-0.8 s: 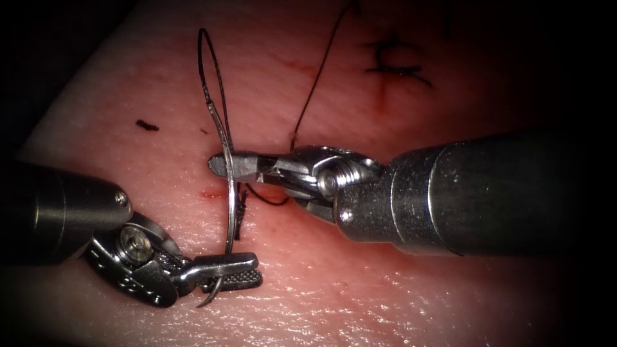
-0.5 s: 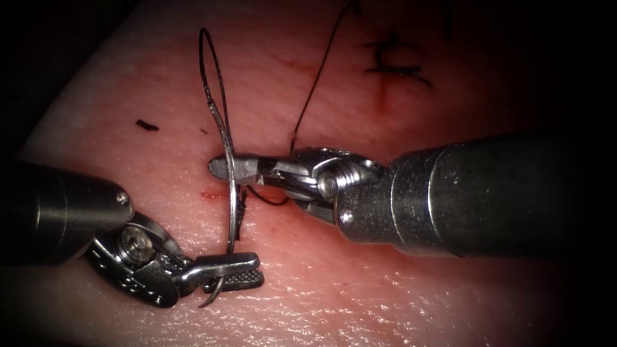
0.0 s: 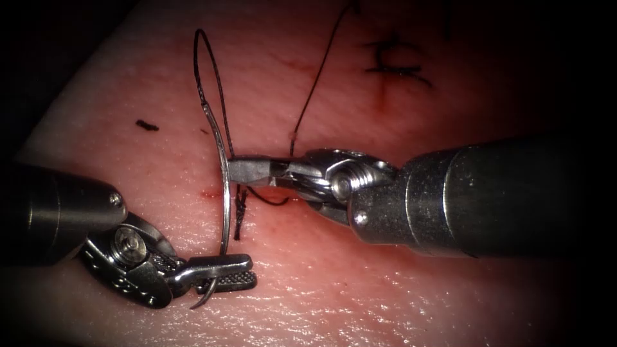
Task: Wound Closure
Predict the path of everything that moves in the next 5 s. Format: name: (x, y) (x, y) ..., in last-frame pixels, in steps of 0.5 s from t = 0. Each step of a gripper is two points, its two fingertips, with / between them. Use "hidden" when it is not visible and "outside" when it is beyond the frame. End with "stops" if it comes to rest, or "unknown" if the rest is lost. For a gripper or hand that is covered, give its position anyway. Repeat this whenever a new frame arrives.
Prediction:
curved suture needle: (223, 200) (222, 198) (229, 193) (254, 205) (273, 217) (286, 227) (291, 232) (292, 230) (294, 225) (303, 215) (335, 199)
black suture thread: (251, 104) (252, 104) (255, 102) (264, 102) (270, 102) (275, 102) (277, 102) (278, 102) (278, 100) (282, 98) (299, 90)
left gripper: (252, 261)/(256, 280) (248, 256)/(253, 276) (255, 247)/(259, 264) (284, 255)/(288, 272) (305, 265)/(308, 280) (317, 274)/(320, 289) (322, 278)/(325, 292) (324, 277)/(326, 291) (326, 272)/(329, 287) (294, 235)/(316, 296) (279, 221)/(300, 282)
right gripper: (224, 166)/(222, 172) (271, 162)/(268, 169) (308, 146)/(303, 179) (299, 145)/(293, 176) (283, 151)/(273, 183) (273, 151)/(255, 182) (267, 157)/(246, 188) (267, 165)/(246, 198) (261, 173)/(249, 193) (266, 168)/(260, 180) (301, 145)/(296, 157)

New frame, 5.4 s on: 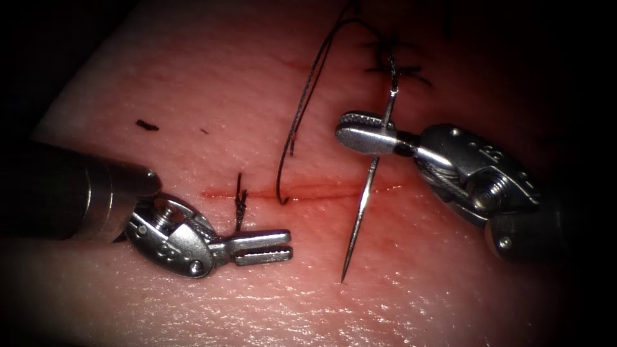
curved suture needle: (369, 183) (363, 195) (358, 206) (352, 218) (340, 214) (340, 216) (336, 205) (333, 194) (326, 177) (309, 142) (300, 141)
black suture thread: (319, 82) (315, 87) (311, 92) (307, 96) (297, 94) (298, 104) (291, 104) (285, 100) (279, 95) (272, 89) (268, 92)
left gripper: (289, 235)/(292, 254) (291, 225)/(292, 240) (292, 215)/(293, 227) (294, 205)/(293, 214) (288, 188)/(287, 196) (288, 190)/(286, 198) (293, 195)/(291, 204) (288, 193)/(286, 202) (281, 189)/(279, 199) (275, 186)/(273, 196) (271, 185)/(269, 196)
right gripper: (340, 120)/(336, 134) (331, 129)/(327, 145) (321, 137)/(318, 155) (311, 146)/(308, 166) (301, 144)/(298, 166) (300, 144)/(297, 165) (298, 134)/(295, 156) (297, 121)/(294, 142) (295, 101)/(291, 122) (287, 65)/(280, 87) (276, 73)/(269, 95)

